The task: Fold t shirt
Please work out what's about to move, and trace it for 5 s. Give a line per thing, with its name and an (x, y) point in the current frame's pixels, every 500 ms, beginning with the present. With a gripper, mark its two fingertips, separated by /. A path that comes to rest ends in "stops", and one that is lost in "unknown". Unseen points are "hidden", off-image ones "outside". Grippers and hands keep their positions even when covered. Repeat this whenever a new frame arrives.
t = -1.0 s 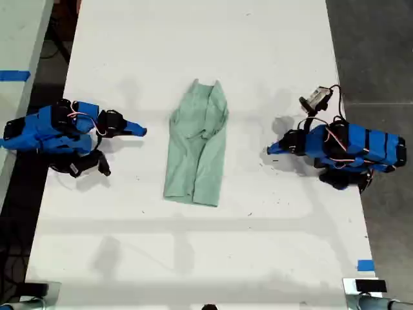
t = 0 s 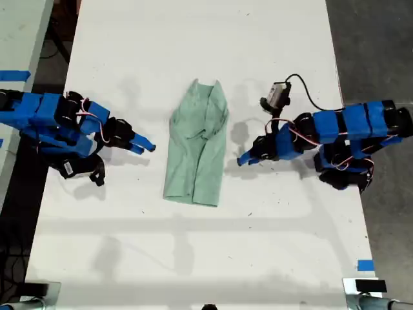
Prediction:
green t-shirt: (197, 146) (197, 146) (197, 146) (197, 144) (197, 132) (202, 116) (206, 114) stops
robot's left gripper: (147, 152)/(153, 150) (157, 178)/(166, 178) (172, 188)/(181, 190) (176, 190)/(176, 190) (183, 173)/(183, 173) (176, 87)/(180, 85) (155, 47)/(156, 47) (128, 99)/(128, 99) (147, 140)/(147, 140) stops
robot's right gripper: (244, 159)/(251, 160) (221, 182)/(232, 181) (216, 187)/(227, 186) (214, 192)/(215, 191) (212, 177)/(213, 177) (229, 85)/(232, 87) (273, 56)/(278, 60) (279, 118)/(280, 118) (273, 151)/(274, 151) stops

